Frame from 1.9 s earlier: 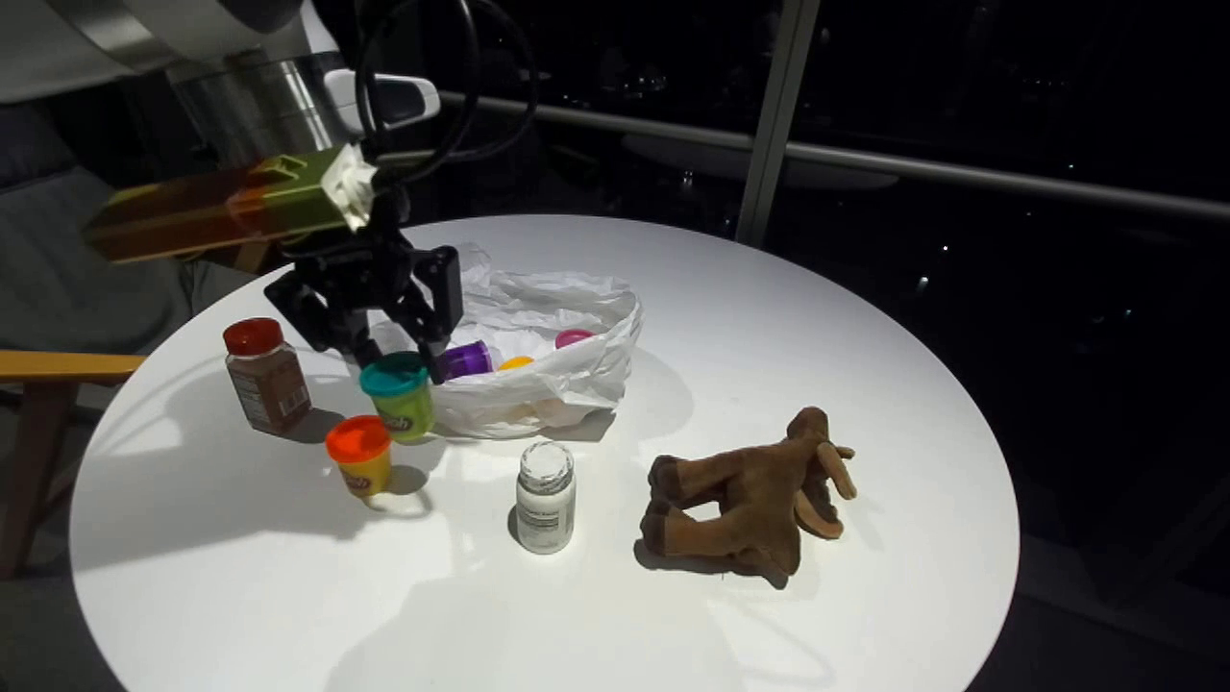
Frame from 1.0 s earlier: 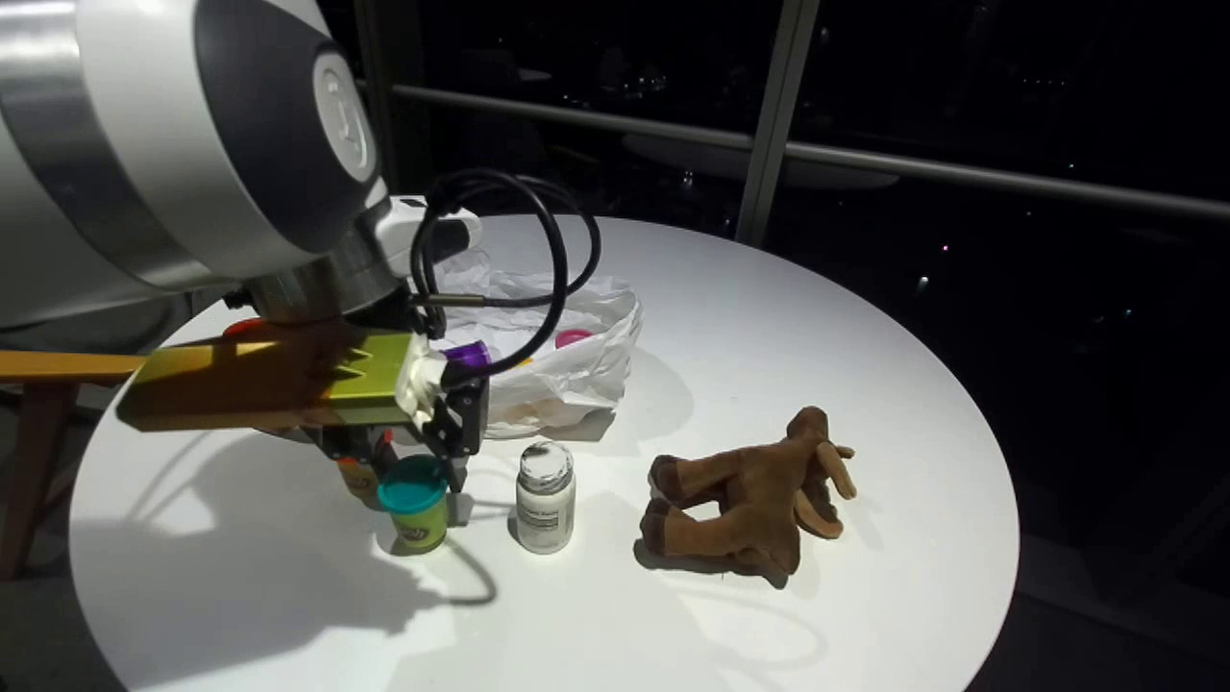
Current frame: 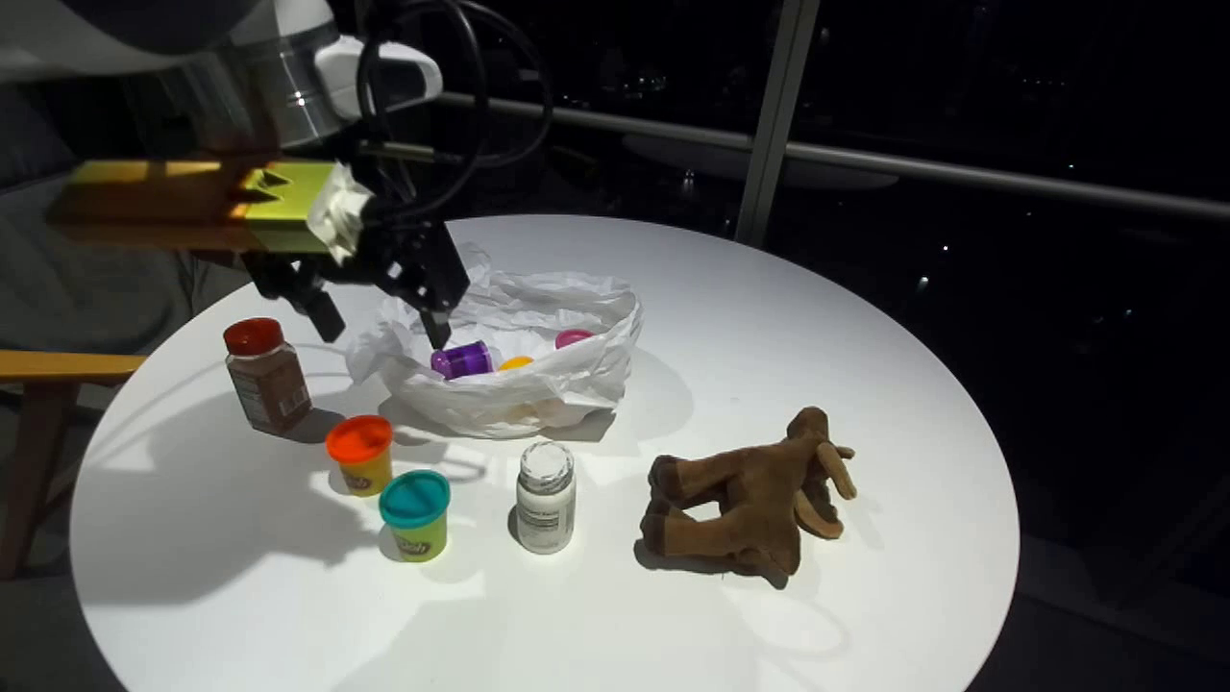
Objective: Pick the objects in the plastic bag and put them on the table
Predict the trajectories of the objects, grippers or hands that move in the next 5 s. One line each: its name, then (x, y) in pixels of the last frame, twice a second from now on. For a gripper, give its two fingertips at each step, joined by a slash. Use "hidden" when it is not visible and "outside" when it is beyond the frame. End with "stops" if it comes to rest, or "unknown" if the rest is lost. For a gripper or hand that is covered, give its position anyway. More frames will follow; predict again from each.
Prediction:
Play-Doh tub with pink lid: (575, 354) (575, 354) (575, 354) (575, 354) (575, 354) (575, 354) (575, 354) (575, 354) (543, 336) (464, 291) (374, 259)
gripper: (440, 342)/(340, 338) (491, 208)/(410, 191) (530, 262)/(458, 243) (546, 317)/(481, 296) (571, 348)/(511, 324) (583, 347)/(527, 324) (598, 343)/(543, 322) (607, 358)/(554, 338) (595, 357)/(566, 345) (557, 286)/(528, 275) (398, 250)/(367, 243)

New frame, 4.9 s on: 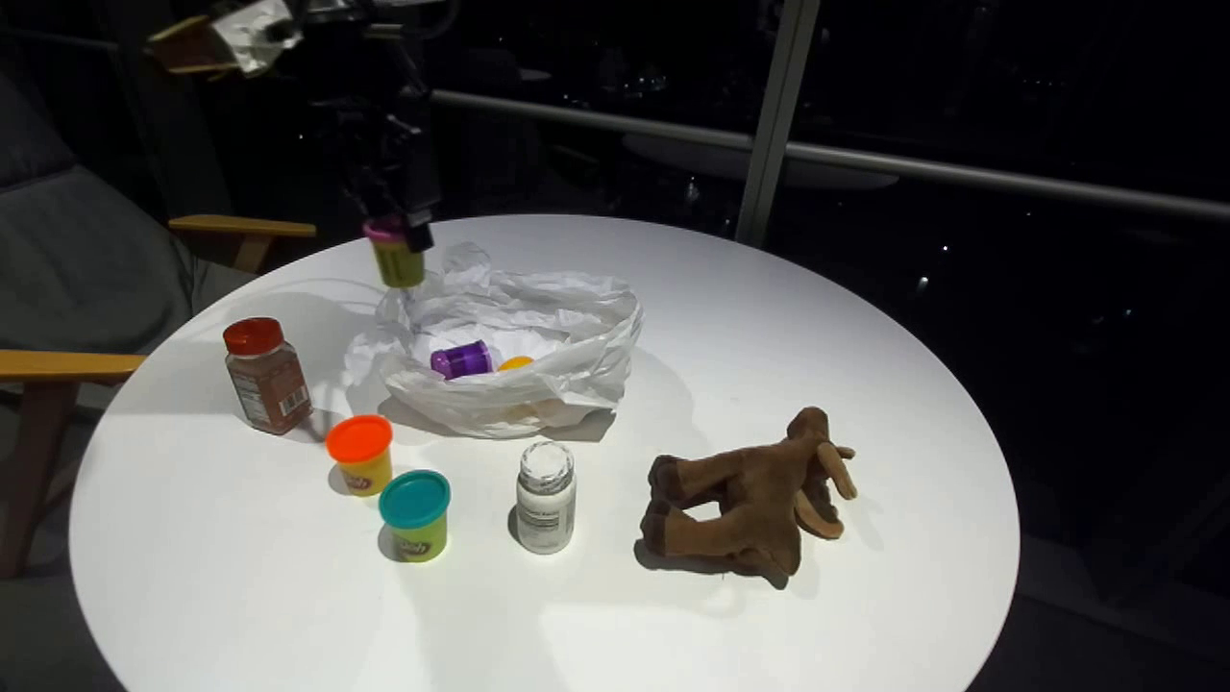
Play-Doh tub with pink lid: (396, 252) (230, 304) (184, 375) (231, 438) (259, 450) stops
small purple tub: (461, 361) (461, 361) (461, 361) (461, 361) (461, 361) (461, 361) (461, 361) (461, 361) (461, 361) (461, 361) (464, 324)
gripper: (428, 248)/(397, 241) (235, 290)/(204, 284) (207, 361)/(176, 351) (269, 445)/(232, 429) (316, 419)/(257, 402) (358, 294)/(288, 283) (421, 260)/(352, 244) (461, 319)/(402, 296) (491, 351)/(439, 327) (488, 374)/(459, 358) (502, 346)/(478, 333)

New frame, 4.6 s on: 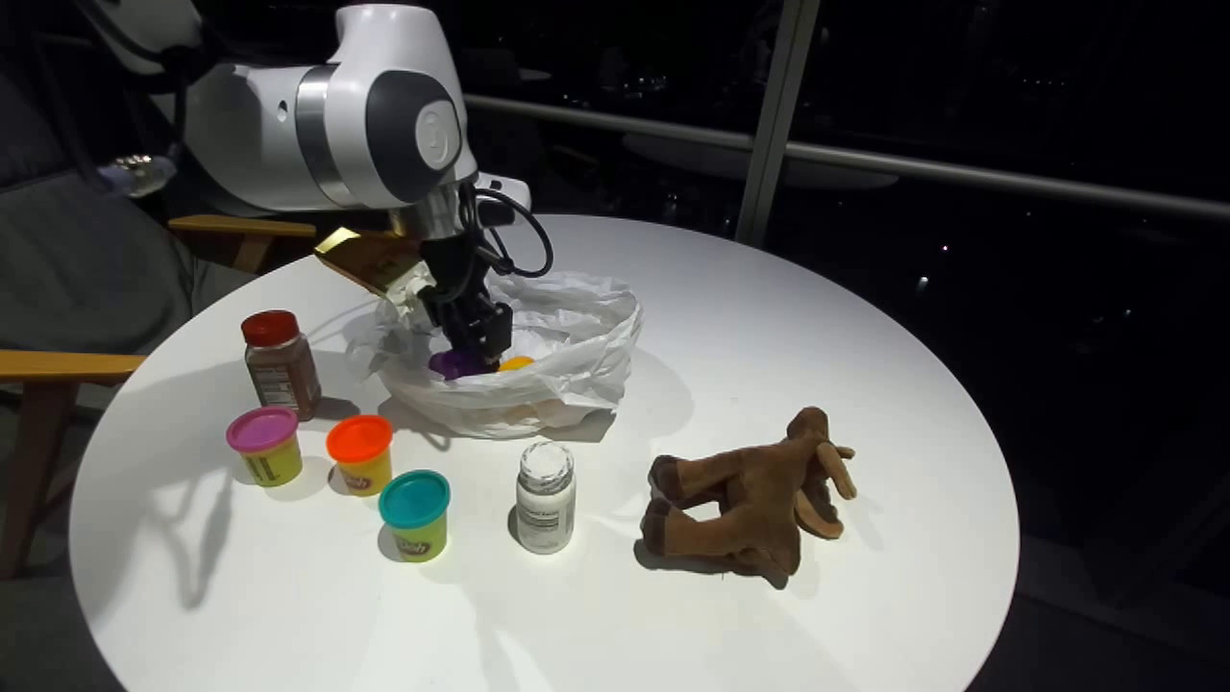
small purple tub: (461, 361) (465, 314) (399, 242) (315, 273) (315, 323) stops
gripper: (491, 375)/(466, 360) (500, 326)/(475, 313) (438, 226)/(411, 218) (329, 289)/(300, 280) (338, 327)/(308, 318) (388, 284)/(334, 269) (454, 272)/(393, 263) (521, 303)/(445, 304) (535, 353)/(452, 361) (548, 377)/(468, 394) (534, 383)/(495, 392)

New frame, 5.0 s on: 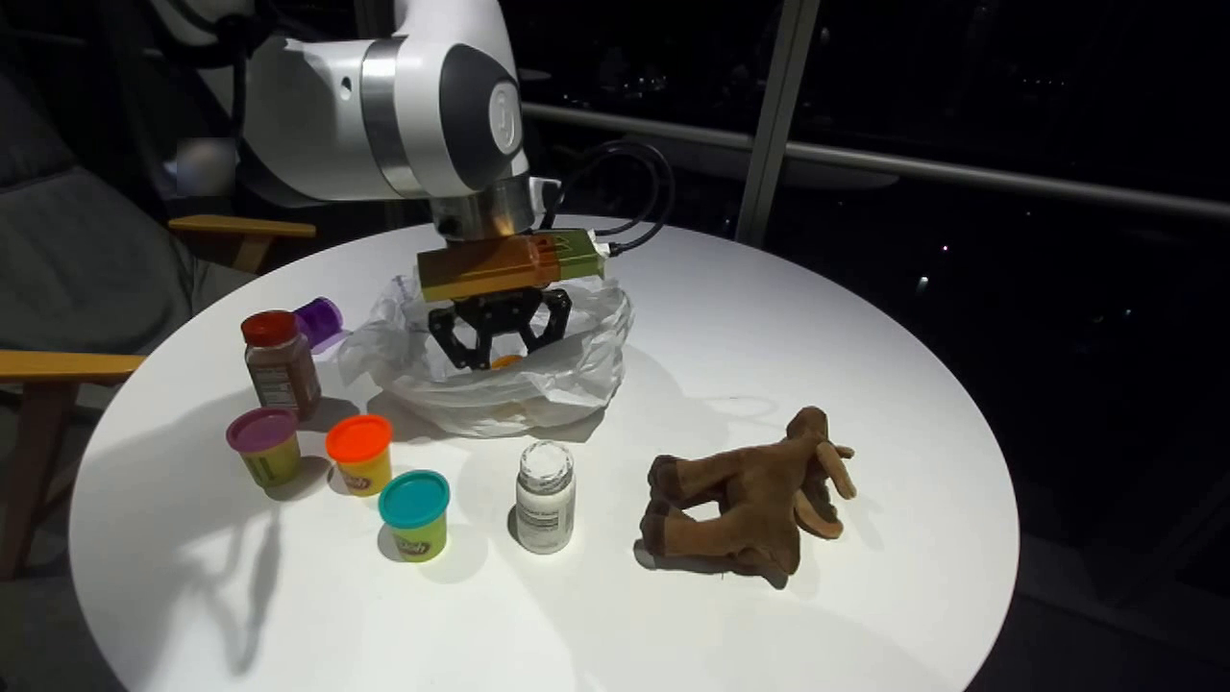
small yellow tub: (509, 381) (541, 334) (590, 298) (634, 337) (671, 389) (687, 411) (703, 427) stops
gripper: (534, 383)/(495, 392) (560, 335)/(525, 341) (611, 299)/(572, 301) (660, 337)/(619, 331) (691, 402)/(656, 387) (697, 417)/(670, 400) (738, 419)/(684, 385) (692, 252)/(625, 236) (523, 195)/(454, 191) (551, 283)/(481, 275) (584, 351)/(514, 342)

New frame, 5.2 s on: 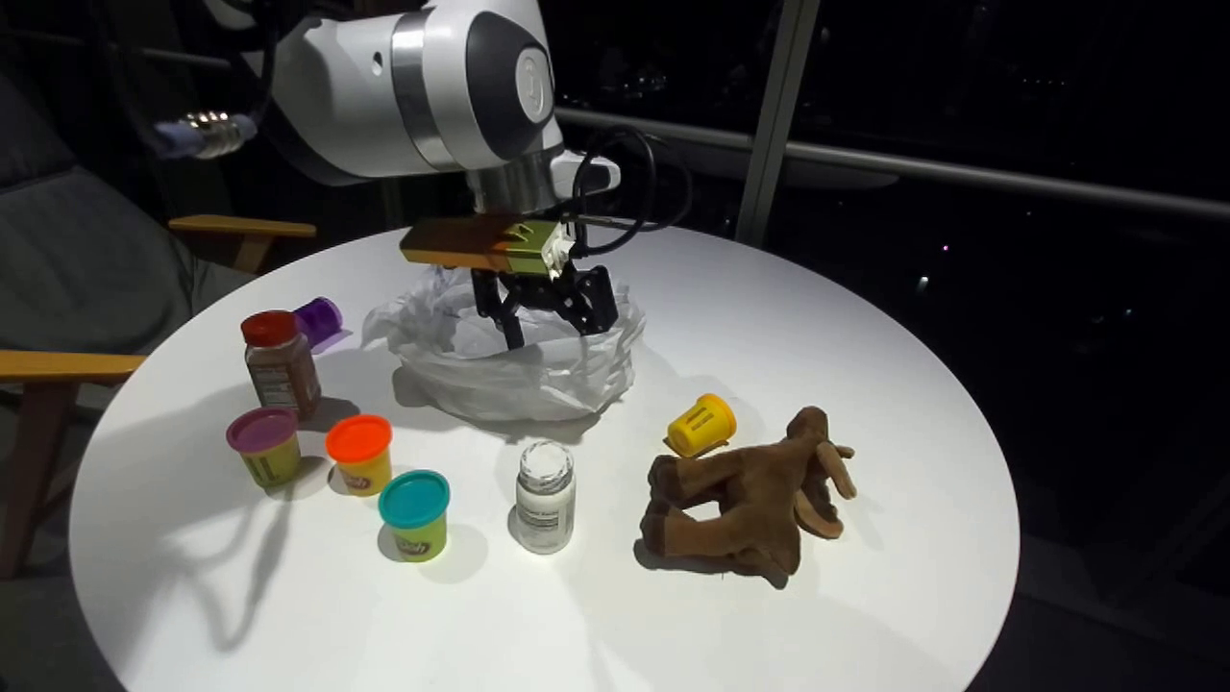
red toy strawberry: hidden hidden hidden hidden (560, 312) (544, 285) (530, 370) (543, 425) (582, 450) (619, 466) (619, 467)
gripper: (589, 360)/(520, 351) (591, 379)/(521, 370) (607, 394)/(546, 386) (598, 387)/(562, 382) (579, 309)/(542, 307) (569, 290)/(529, 287) (558, 381)/(516, 369) (553, 440)/(513, 428) (630, 476)/(592, 461) (647, 463)/(587, 438) (582, 327)/(501, 310)

